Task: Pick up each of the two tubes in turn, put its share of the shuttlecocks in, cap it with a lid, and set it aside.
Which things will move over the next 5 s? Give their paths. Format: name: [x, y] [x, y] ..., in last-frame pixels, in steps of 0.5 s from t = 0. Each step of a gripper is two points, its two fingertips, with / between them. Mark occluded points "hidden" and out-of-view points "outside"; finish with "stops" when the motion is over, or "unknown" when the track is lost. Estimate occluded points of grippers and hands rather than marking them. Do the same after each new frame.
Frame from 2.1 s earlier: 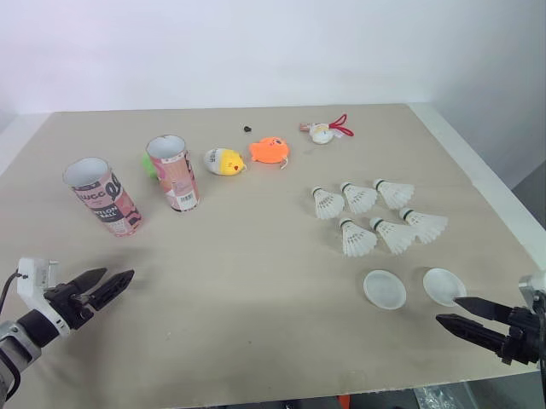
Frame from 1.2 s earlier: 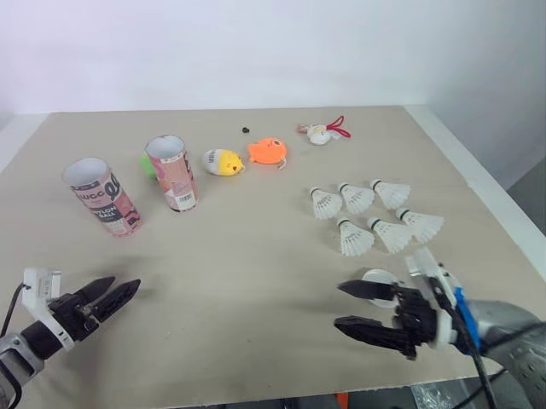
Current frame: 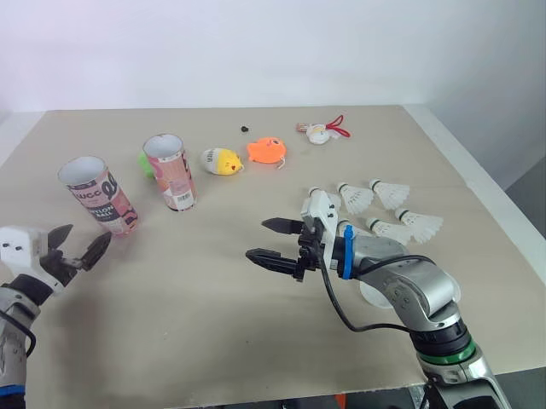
pink tube with dark lettering: [99, 197] [105, 194] [106, 193] [114, 209] [142, 220] [170, 232] [193, 241] [196, 243] [199, 249] stops
white shuttlecock: [353, 238] [353, 238] [353, 238] [353, 238] [353, 238] [353, 238] [354, 238] [357, 238] [355, 237] [340, 231] [302, 223]
left gripper: [73, 224]/[111, 232] [98, 204]/[139, 209] [100, 200]/[141, 204] [104, 217]/[142, 233] [129, 226]/[156, 247] [155, 236]/[171, 261] [176, 243]/[184, 273] [180, 246]/[188, 275] [182, 252]/[190, 281] stops
right gripper: [261, 223]/[246, 254] [264, 224]/[249, 260] [274, 226]/[257, 261] [291, 225]/[280, 264] [312, 233]/[292, 264] [332, 242]/[304, 264] [349, 248]/[314, 261] [349, 242]/[314, 252] [349, 238]/[317, 245] [338, 235]/[322, 239] [304, 231]/[296, 235]

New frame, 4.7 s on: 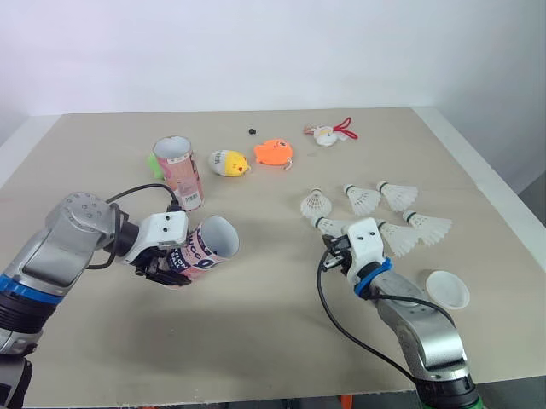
white shuttlecock: [334, 228] [280, 219] [242, 227] hidden hidden hidden hidden hidden hidden hidden hidden
white shuttlecock: [316, 205] hidden hidden hidden [332, 207] hidden hidden [300, 196] [272, 211] [244, 225] [227, 238]
right gripper: [334, 234]/[324, 236] [283, 229]/[278, 234] [250, 237]/[247, 243] [279, 220]/[265, 238] [312, 213]/[286, 234] [323, 209]/[295, 225] [323, 203]/[307, 210] [299, 199]/[292, 204] [272, 218]/[266, 223] [244, 236]/[241, 242] [233, 234]/[239, 261]

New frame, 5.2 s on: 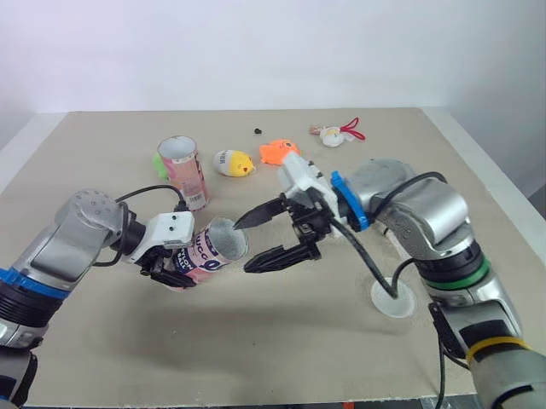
white shuttlecock: [405, 239] [408, 241] [411, 243] [413, 244] [414, 243] [386, 236] [341, 226] [301, 226] [266, 235] [231, 243] [230, 243]
white round lid: [393, 297] [398, 300] [401, 299] [402, 300] [403, 300] [402, 301] [402, 301] [403, 302] stops
left gripper: [189, 255]/[197, 285] [192, 255]/[200, 285] [197, 255]/[205, 285] stops
right gripper: [233, 228]/[244, 269] [363, 216]/[346, 246] [426, 255]/[402, 273] [426, 254]/[400, 266] [421, 249]/[390, 256] [390, 243]/[366, 248] [341, 235]/[331, 240] [305, 221]/[303, 233] [279, 203]/[280, 226] [253, 185]/[256, 220] [237, 236]/[236, 241]

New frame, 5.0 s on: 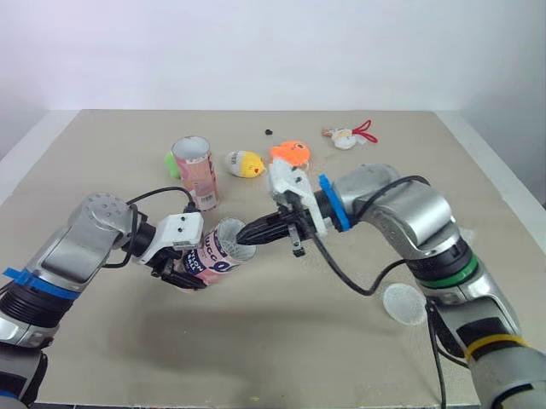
pink tube with dark lettering: [217, 253] [216, 253] [214, 252] [219, 251] [249, 250] [278, 253] [295, 254] [298, 254] [294, 251] stops
white shuttlecock: [230, 243] hidden hidden [229, 243] [257, 239] [281, 242] [297, 244] [300, 245] [297, 241] stops
white round lid: [405, 304] [405, 304] [404, 304] [410, 307] [409, 305] [409, 304] [407, 302] [407, 301] [406, 298] [403, 293] [369, 271]
left gripper: [199, 256]/[207, 286] [199, 256]/[207, 286] [197, 256]/[206, 285] [202, 256]/[211, 285] [239, 256]/[247, 286] [275, 257]/[283, 288] [296, 257]/[302, 289] [300, 256]/[307, 287] [297, 253]/[305, 284] [294, 254]/[301, 286] [293, 255]/[300, 287]
right gripper: [237, 236]/[236, 241] [213, 248]/[214, 253] [216, 241]/[217, 246] [277, 220]/[276, 225] [336, 226]/[334, 231] [397, 247]/[392, 259] [427, 259]/[416, 280] [423, 267]/[412, 293] [413, 271]/[405, 294] [401, 276]/[399, 281] [362, 252]/[362, 258]

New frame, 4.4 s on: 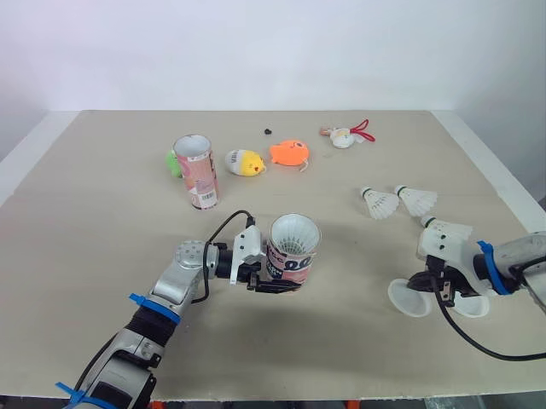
white round lid: [410, 297] [376, 275] [342, 253] [307, 231] [295, 233] [295, 232] [305, 235] [292, 230] [296, 235] stops
right gripper: [409, 280]/[407, 285] [370, 257]/[369, 263] [331, 234]/[332, 240] [293, 210]/[294, 217] [278, 214]/[280, 221] [277, 212]/[279, 218] [288, 215]/[290, 221] [275, 209]/[278, 215] [281, 215]/[283, 222] [279, 211]/[284, 222] [277, 201]/[288, 225]

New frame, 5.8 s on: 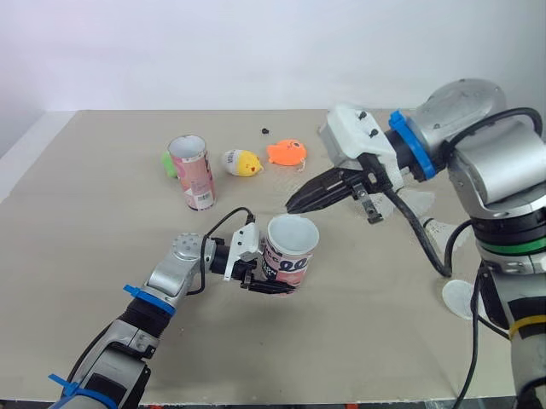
pink tube with dark lettering: [289, 255] [289, 255] [288, 255] [289, 256] [287, 255] [285, 253] [285, 253] [281, 252] [276, 250] [281, 247] [407, 168]
white round lid: [293, 233] [293, 233] [292, 234] [292, 236] [290, 234] [287, 233] [288, 233] [283, 231] [276, 228] [282, 221] [431, 132]
left gripper: [289, 257]/[295, 289] [289, 257]/[295, 289] [288, 257]/[295, 289] [289, 258]/[296, 290] [288, 258]/[295, 290] [286, 252]/[288, 291] [248, 243]/[249, 285] [242, 228]/[245, 272] [247, 211]/[251, 259] [254, 208]/[258, 253] [263, 221]/[266, 262]
right gripper: [286, 205]/[288, 211] [288, 233]/[290, 239] [286, 242]/[289, 248] [293, 220]/[295, 226] [341, 237]/[342, 242] [362, 256]/[356, 290] [330, 261]/[320, 300] [301, 254]/[290, 292] [275, 245]/[263, 283] [271, 248]/[262, 274] [369, 177]/[358, 200]

